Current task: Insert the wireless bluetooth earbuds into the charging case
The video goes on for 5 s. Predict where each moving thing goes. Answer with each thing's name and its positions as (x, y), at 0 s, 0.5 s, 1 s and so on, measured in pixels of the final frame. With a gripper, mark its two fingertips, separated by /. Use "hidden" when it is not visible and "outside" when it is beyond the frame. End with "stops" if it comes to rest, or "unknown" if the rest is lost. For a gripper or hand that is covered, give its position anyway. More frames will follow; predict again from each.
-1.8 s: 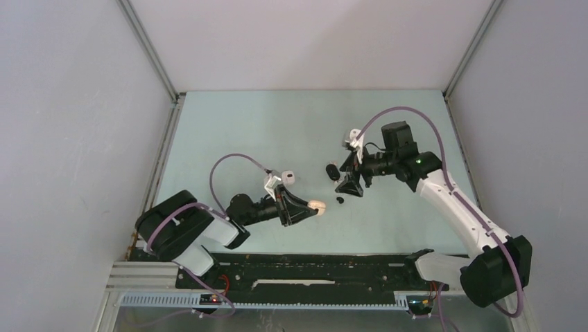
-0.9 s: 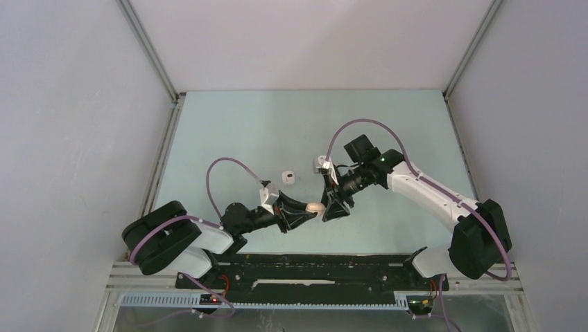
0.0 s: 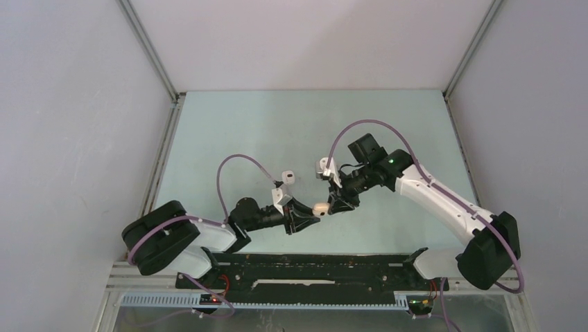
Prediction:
robot's left gripper: (319, 213)/(320, 218) (321, 218)/(323, 225) (321, 220)/(323, 225) (321, 221)/(323, 227) (321, 221)/(323, 227) (321, 222)/(322, 228) (321, 222)/(323, 229) (321, 223)/(323, 230) (322, 221)/(324, 229) (321, 218)/(322, 225) (321, 218)/(322, 223)

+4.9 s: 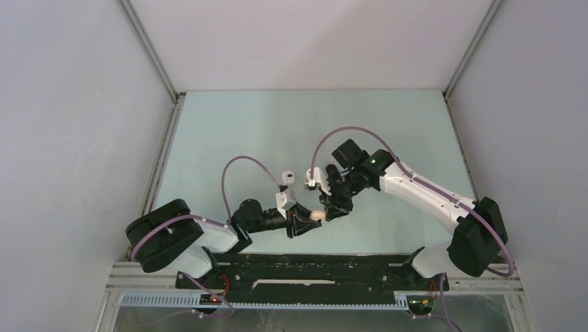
beige charging case: (317, 216) (319, 215) (320, 215) (322, 214) (320, 213) (307, 205) (300, 201) stops
robot's left gripper: (321, 218)/(322, 223) (322, 218)/(323, 222) (323, 217)/(324, 222) (324, 219)/(324, 223) (324, 220)/(325, 225) (310, 210)/(312, 214) (303, 205)/(305, 210) stops
robot's right gripper: (326, 218)/(326, 213) (328, 217)/(327, 212) (329, 218)/(327, 203) (329, 212)/(329, 200) (339, 198)/(339, 185) (346, 181)/(350, 175) (334, 186)/(335, 180) stops

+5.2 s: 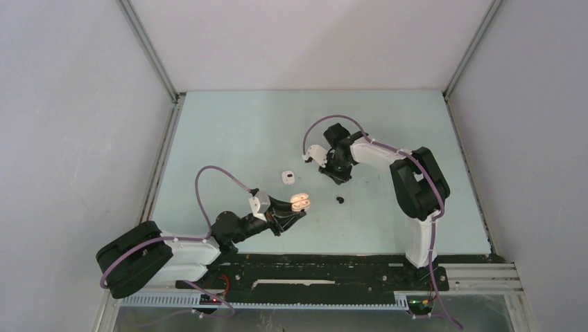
beige charging case: (300, 202) (304, 189) (309, 176) (313, 171) (312, 170) stops
robot's left gripper: (303, 207)/(305, 211) (304, 209)/(306, 213) (314, 180)/(316, 184) (318, 175)/(321, 178) stops
robot's right gripper: (338, 182)/(339, 180) (329, 172)/(330, 171) (316, 163)/(316, 162) (309, 162)/(309, 161) (306, 161)/(306, 160) (305, 162)/(305, 161) (304, 164)/(304, 163) stops

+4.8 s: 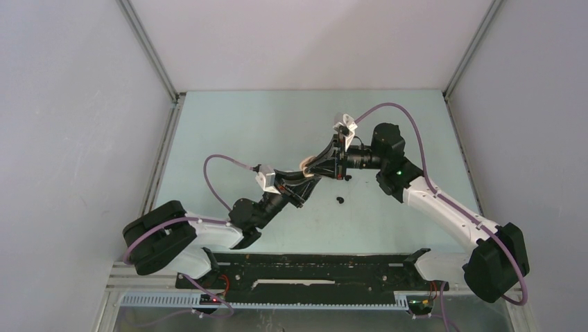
beige charging case: (309, 167) (309, 167) (309, 167) (304, 170) (289, 185) (287, 191) stops
beige earbud: (306, 170) (306, 170) (306, 171) (301, 174) (286, 189) (285, 195) stops
robot's left gripper: (317, 171)/(320, 174) (316, 171)/(320, 174) (316, 171)/(320, 174) (310, 174)/(313, 177) (292, 189)/(295, 193) (290, 195)/(293, 198) stops
robot's right gripper: (305, 168)/(305, 167) (305, 168)/(305, 165) (308, 165)/(309, 160) (331, 151)/(333, 143) (342, 147)/(345, 145) (333, 151)/(340, 148) (335, 159)/(342, 154) (331, 166)/(338, 160) (333, 171)/(339, 166) (334, 175)/(340, 171) (333, 165)/(339, 161)

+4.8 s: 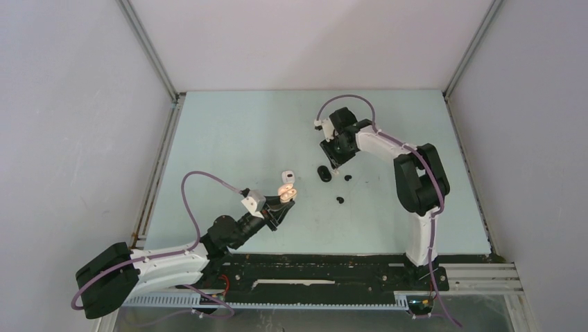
beige charging case: (287, 193) (287, 193) (288, 194) (288, 194) (289, 194) (294, 194) (304, 194) (304, 193) (300, 193) stops
beige earbud: (285, 197) (285, 198) (286, 198) (286, 198) (286, 199) (291, 198) (301, 198) (301, 197) (297, 197) stops
beige earbud: (336, 172) (337, 172) (337, 173) (338, 173) (338, 173) (340, 163) hidden (316, 189) (309, 190) (303, 191) (304, 192)
robot's left gripper: (290, 197)/(293, 200) (290, 198)/(293, 201) (291, 199)/(294, 202) (291, 198)/(294, 202) (291, 199)/(294, 202) (295, 199)/(298, 203) (308, 200)/(311, 204) (308, 197)/(311, 201) (308, 199)/(310, 204) stops
robot's right gripper: (334, 167)/(340, 163) (333, 170)/(339, 166) (333, 173)/(340, 168) (336, 174)/(343, 169) (338, 172)/(340, 171) (340, 155)/(340, 155) (348, 136)/(348, 135) (322, 177)/(322, 176) (306, 188)/(306, 188) stops

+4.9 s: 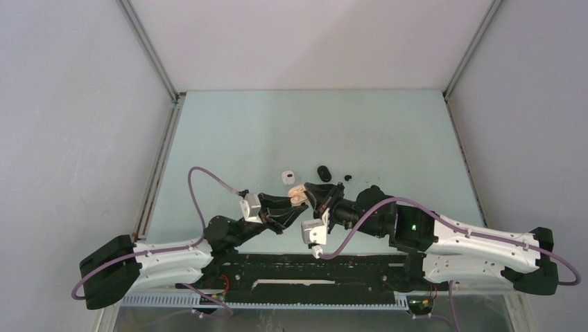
beige charging case: (298, 194) (298, 194) (298, 195) (299, 195) (300, 196) (300, 201) (300, 206) (303, 199) (302, 205) (309, 204) (308, 198)
robot's left gripper: (305, 199)/(307, 204) (304, 199)/(307, 203) (304, 198)/(307, 203) (304, 200)/(307, 204) (304, 199)/(306, 204) (307, 204)/(309, 209) (310, 207)/(312, 212) (306, 201)/(309, 205) (304, 210)/(307, 212) (308, 212)/(311, 212) (313, 203)/(316, 202)
robot's right gripper: (304, 187)/(304, 186) (304, 189)/(304, 188) (304, 191)/(304, 190) (307, 196)/(303, 185) (320, 206)/(311, 178) (321, 216)/(312, 184) (318, 226)/(309, 195) (335, 220)/(328, 187) (359, 204)/(369, 187) (352, 194)/(362, 177) (350, 195)/(360, 179)

